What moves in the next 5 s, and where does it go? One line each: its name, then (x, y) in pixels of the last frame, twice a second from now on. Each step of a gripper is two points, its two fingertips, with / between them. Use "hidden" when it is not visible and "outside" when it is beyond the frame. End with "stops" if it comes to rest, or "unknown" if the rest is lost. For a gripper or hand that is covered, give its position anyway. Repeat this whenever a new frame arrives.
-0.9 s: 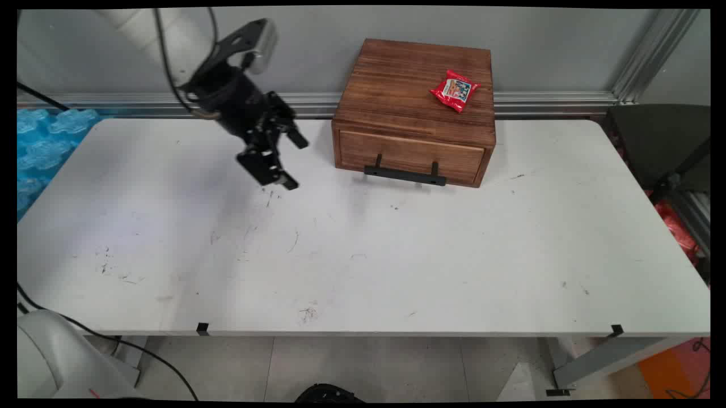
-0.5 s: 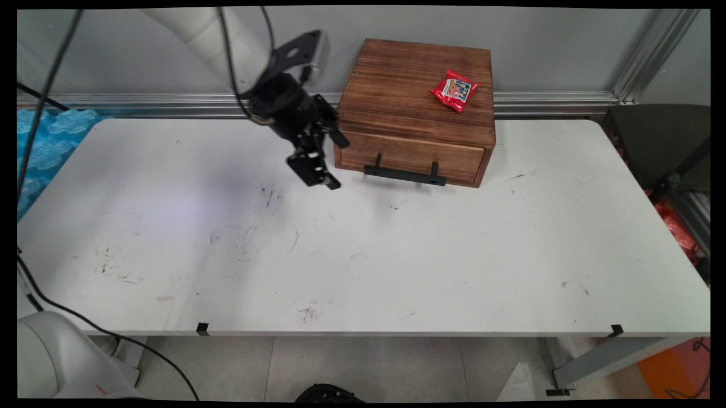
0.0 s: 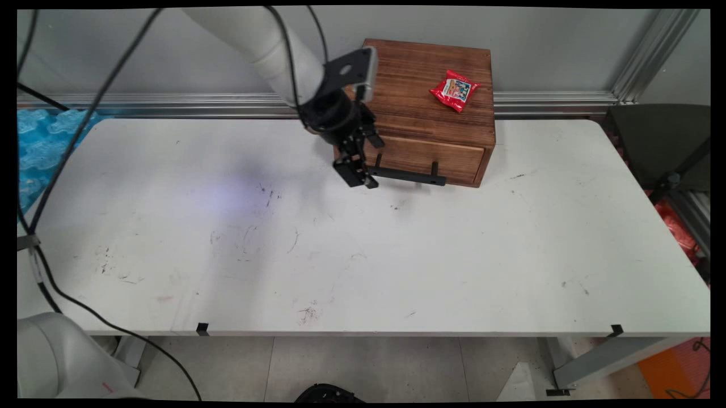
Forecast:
wooden drawer with black handle: (413, 130) (413, 130) (413, 130) (413, 130) (413, 130) (412, 133) (412, 135) (411, 145) (410, 157) (407, 174) (405, 193)
small blue box: hidden hidden hidden hidden hidden hidden hidden hidden (417, 137) (416, 150) (414, 166)
black robot gripper: (380, 145)/(373, 186) (400, 147)/(394, 188) (404, 151)/(399, 191) (407, 154)/(402, 194) (410, 158)/(405, 197) (406, 167)/(401, 207) (402, 177)/(397, 218) (397, 191)/(392, 232) (394, 208)/(389, 250) (389, 232)/(385, 277) (385, 257)/(382, 306)

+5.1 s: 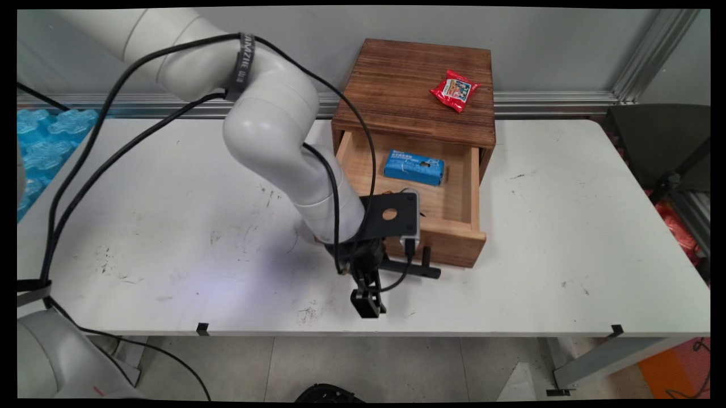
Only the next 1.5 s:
wooden drawer with black handle: (405, 195) (404, 206) (402, 214) (402, 221)
small blue box: (414, 168) (413, 177) (411, 184) (411, 190)
black robot gripper: (385, 261)/(381, 309) (382, 276)/(380, 325) (381, 288)/(378, 338) (379, 298)/(375, 348)

